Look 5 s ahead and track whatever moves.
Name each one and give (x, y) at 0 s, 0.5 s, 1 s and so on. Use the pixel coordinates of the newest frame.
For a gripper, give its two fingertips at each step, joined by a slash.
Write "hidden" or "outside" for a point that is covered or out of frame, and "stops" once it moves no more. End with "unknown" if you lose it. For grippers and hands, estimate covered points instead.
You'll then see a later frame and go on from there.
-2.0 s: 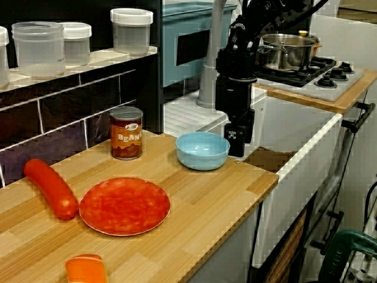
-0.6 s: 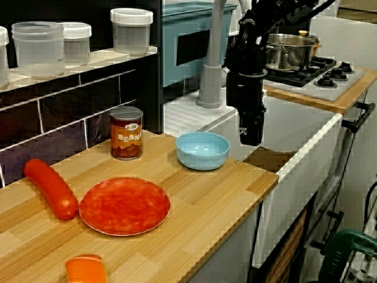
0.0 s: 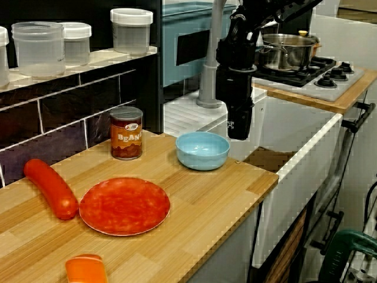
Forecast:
light blue bowl: (203, 151) (202, 151) (201, 153) (197, 156) (194, 160) (194, 160) (193, 161) (190, 163) (187, 166) (184, 168) (184, 168)
black robot gripper: (238, 139)/(241, 136) (220, 135)/(223, 133) (205, 131)/(208, 129) (194, 129)/(198, 126) (184, 126)/(187, 123) (196, 131)/(200, 129) (201, 136)/(205, 134) (194, 138)/(198, 136) (187, 139)/(191, 138) (181, 141)/(186, 139) (184, 142)/(188, 140)

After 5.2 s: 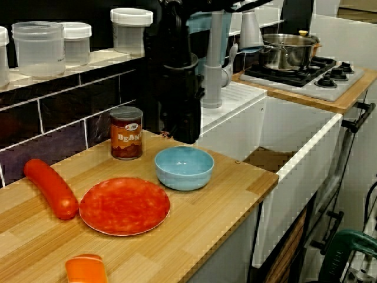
light blue bowl: (184, 168) (184, 168) (184, 168) (181, 172) (175, 178) (171, 183) stops
red plate: (124, 206) (124, 206) (124, 206) (120, 209) (112, 213) (105, 217) stops
red toy sausage: (52, 188) (52, 188) (52, 188) (50, 189) (47, 190) (44, 192) stops
black robot gripper: (186, 143)/(190, 141) (192, 144)/(196, 142) (199, 145)/(203, 143) (190, 148)/(194, 146) (170, 152)/(175, 150) (152, 157)/(157, 156) (140, 172)/(145, 170) (128, 186)/(133, 184) (121, 197)/(127, 195) (124, 201)/(130, 199) (127, 206)/(133, 203)

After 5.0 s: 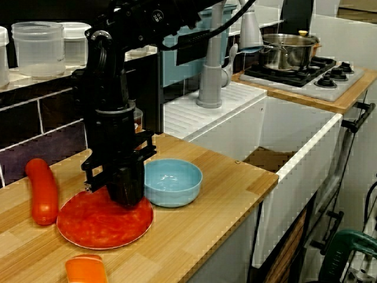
light blue bowl: (171, 183) (185, 177) (199, 170) (213, 164) stops
red plate: (105, 217) (111, 211) (117, 206) (123, 200) stops
black robot gripper: (127, 206)/(133, 203) (143, 197)/(148, 194) (159, 188)/(164, 185) (175, 179)/(180, 176) (182, 183)/(187, 181) (188, 189)/(193, 187) (204, 185)/(209, 183) (220, 181)/(224, 179) (235, 178)/(239, 176) (248, 176)/(252, 174) (252, 175)/(257, 172)

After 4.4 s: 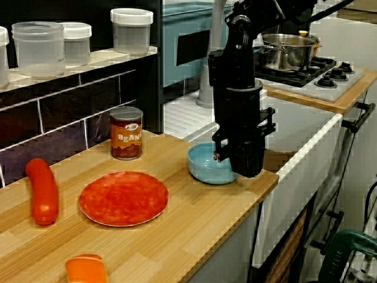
light blue bowl: (216, 163) (215, 162) (214, 161) (212, 161) (201, 158) (191, 156) (184, 154) (178, 153) (176, 152) (173, 152) (173, 152)
black robot gripper: (247, 176)/(252, 174) (251, 175)/(256, 173) (256, 174)/(260, 171) (257, 172)/(262, 170) (246, 169)/(250, 167) (234, 166)/(239, 164) (226, 165)/(230, 163) (221, 164)/(225, 162) (224, 163)/(228, 160) (226, 161)/(230, 159) (220, 156)/(224, 154)

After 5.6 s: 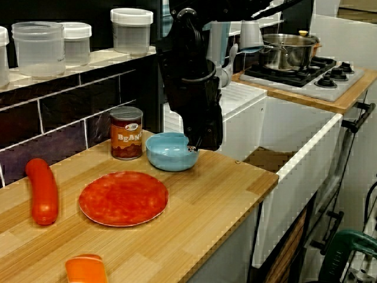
light blue bowl: (173, 152) (173, 152) (173, 152) (173, 152) (173, 152) (173, 152) (173, 152) (173, 152) (175, 151) (180, 149) (188, 145)
black robot gripper: (210, 150)/(214, 147) (205, 158)/(211, 142) (201, 161)/(210, 138) (194, 163)/(204, 139) (184, 167)/(196, 142) (174, 170)/(187, 145) (166, 171)/(179, 148) (163, 171)/(174, 152) (163, 171)/(173, 155) (169, 170)/(176, 159) (178, 167)/(182, 159)

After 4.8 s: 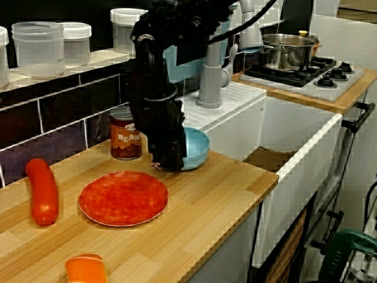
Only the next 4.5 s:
light blue bowl: (183, 148) (196, 140) (205, 132) (208, 125) (211, 119) (211, 107) (211, 95) (215, 85) (220, 75) (224, 68)
black robot gripper: (173, 170)/(177, 161) (185, 164)/(189, 156) (195, 157)/(198, 150) (198, 150)/(202, 143) (201, 143)/(205, 136) (201, 131)/(205, 125) (200, 120)/(205, 113) (204, 109)/(208, 102) (209, 99)/(213, 92) (213, 91)/(217, 84)

